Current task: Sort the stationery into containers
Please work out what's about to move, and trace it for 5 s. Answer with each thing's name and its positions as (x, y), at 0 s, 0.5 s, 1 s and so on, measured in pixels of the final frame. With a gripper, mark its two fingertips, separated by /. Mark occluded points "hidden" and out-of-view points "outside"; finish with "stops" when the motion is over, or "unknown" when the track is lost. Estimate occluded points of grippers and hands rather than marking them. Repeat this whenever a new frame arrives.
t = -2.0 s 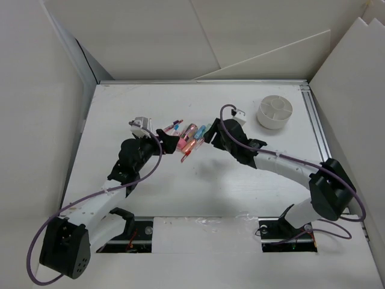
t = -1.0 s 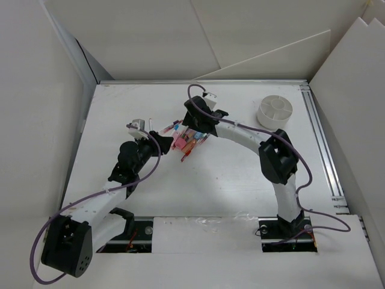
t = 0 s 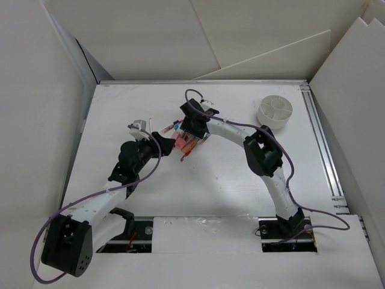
clear tube with pink cap: (186, 136) (187, 137) (190, 135) (191, 136) (190, 135) (188, 135) (189, 140) (182, 144) (183, 157) (185, 162) (187, 161)
robot's left gripper: (163, 140)/(174, 139) (163, 141)/(174, 140) (166, 141)/(179, 139) (178, 139)/(189, 138) (184, 140)/(191, 139) (187, 143)/(192, 143) (183, 147)/(189, 146) (174, 147)/(181, 147) (178, 165)/(186, 167) (178, 164)/(187, 165) (177, 161)/(191, 163)
robot's right gripper: (185, 129)/(196, 134) (186, 129)/(194, 133) (192, 120)/(199, 126) (190, 128)/(195, 136) (187, 126)/(192, 134) (188, 127)/(192, 135) (188, 132)/(197, 144) (198, 145)/(211, 153) (202, 146)/(216, 153) stops

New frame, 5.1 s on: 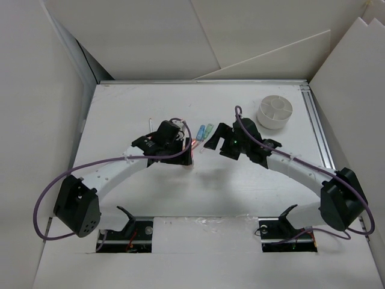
clear tube with pink cap: (188, 160) (188, 159) (188, 158) (196, 149) (226, 122) (274, 93) (279, 98) (279, 102) stops
robot's left gripper: (177, 161)/(191, 163) (170, 149)/(191, 150) (142, 142)/(161, 135) (143, 151)/(162, 143) (158, 152)/(177, 146) (167, 152)/(185, 149) (168, 155)/(186, 153) (167, 155)/(185, 153) stops
robot's right gripper: (204, 146)/(219, 153) (198, 152)/(213, 157) (183, 156)/(201, 158) (184, 152)/(194, 152) (218, 114)/(227, 118) (288, 77)/(293, 85) (283, 88)/(289, 95) (283, 93)/(289, 100) (283, 93)/(289, 100) (282, 93)/(288, 100) (276, 91)/(285, 101)

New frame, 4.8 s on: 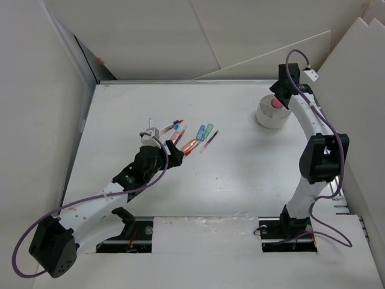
clear pen with red grip: (188, 152) (188, 152) (188, 152) (188, 152) (188, 152) (188, 152) hidden (195, 154) (202, 150) (209, 152) (214, 149)
blue highlighter: (200, 133) (200, 133) (200, 133) (200, 133) (200, 133) (200, 133) (198, 130) (194, 127) stops
robot's left gripper: (165, 155)/(182, 153) (169, 154)/(182, 152) (169, 155)/(182, 154) (168, 158)/(181, 157) (169, 156)/(182, 156) (175, 157)/(187, 158) (185, 155)/(191, 156) (190, 163)/(192, 164) (197, 159)/(199, 160) (205, 158)/(207, 159) (207, 157)/(210, 158)
robot's right gripper: (278, 91)/(288, 102) (265, 101)/(265, 102) (243, 123)/(243, 123) (242, 126)/(243, 127) (239, 125)/(243, 128) (237, 126)/(242, 129) (236, 127)/(240, 129) (235, 127)/(240, 130) (229, 126)/(241, 133) (213, 131)/(224, 135) (214, 132)/(214, 133)

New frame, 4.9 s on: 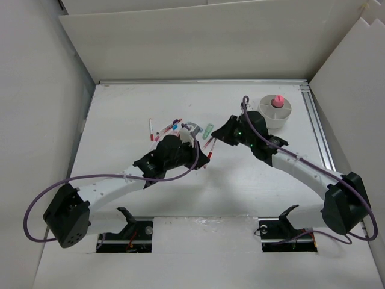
clear pen with red grip: (210, 154) (233, 125) (279, 104) (287, 107) (287, 108) (288, 111) hidden hidden (288, 112) hidden hidden
dark red pen with clear cap: (209, 141) (209, 141) (209, 141) (209, 141) (209, 141) (209, 141) (209, 141) hidden hidden (212, 143) (218, 141)
robot's left gripper: (208, 158)/(209, 159) (197, 147)/(211, 152) (183, 149)/(200, 151) (179, 149)/(197, 151) (180, 151)/(198, 152) (176, 153)/(192, 153) (183, 154)/(192, 154) (201, 142)/(210, 144) (205, 145)/(207, 146) (205, 154)/(206, 154) (216, 142)/(218, 142)
robot's right gripper: (214, 134)/(214, 134) (244, 108)/(245, 109) (300, 95)/(301, 96) (311, 98)/(312, 99) (310, 98)/(311, 99) (301, 93)/(305, 101) (277, 105)/(277, 105) (259, 116)/(265, 123) (257, 119)/(263, 126) (257, 115)/(266, 125) (238, 121)/(251, 131)

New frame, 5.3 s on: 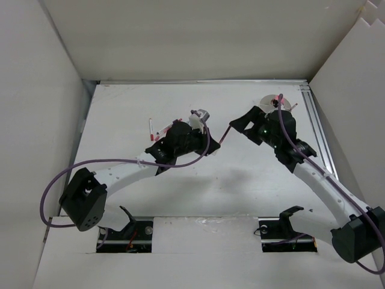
dark red pen with clear cap: (223, 139) (223, 140) (243, 124) (274, 108) (287, 108) (288, 111) (289, 111) hidden hidden (289, 111) (289, 111)
robot's left gripper: (218, 144)/(220, 145) (220, 146)/(221, 147) (210, 138)/(224, 144) (182, 138)/(198, 139) (176, 143)/(190, 143) (177, 143)/(191, 143) (176, 141)/(186, 140) (173, 145)/(178, 145) (174, 144)/(180, 144) (174, 145)/(178, 144) (176, 146)/(178, 146)
robot's right gripper: (231, 123)/(242, 130) (224, 129)/(225, 129) (242, 114)/(242, 115) (298, 95)/(298, 96) (303, 100)/(304, 101) (302, 104)/(303, 105) (298, 94)/(303, 104) (268, 117)/(268, 117) (257, 117)/(259, 119) (255, 118)/(257, 120) (246, 117)/(253, 124)

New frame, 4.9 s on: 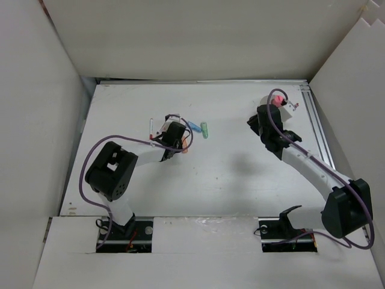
red gel pen: hidden (199, 126) (206, 137) (230, 124) (270, 111) (287, 111) stops
robot's left gripper: (176, 146)/(178, 145) (194, 139)/(195, 139) (203, 146)/(204, 147) (198, 141)/(210, 146) (192, 141)/(205, 145) (188, 141)/(201, 145) (184, 141)/(198, 144) (174, 140)/(188, 140) (172, 131)/(180, 129) (173, 122)/(178, 121) (172, 120)/(176, 119)
robot's right gripper: (251, 118)/(255, 122) (216, 121)/(227, 127) (205, 127)/(213, 132) (218, 121)/(219, 122) (301, 96)/(302, 98) (306, 100)/(306, 101) (296, 101)/(299, 106) (297, 90)/(304, 106) (267, 117)/(267, 117) (252, 124)/(252, 124) (248, 125)/(248, 125)

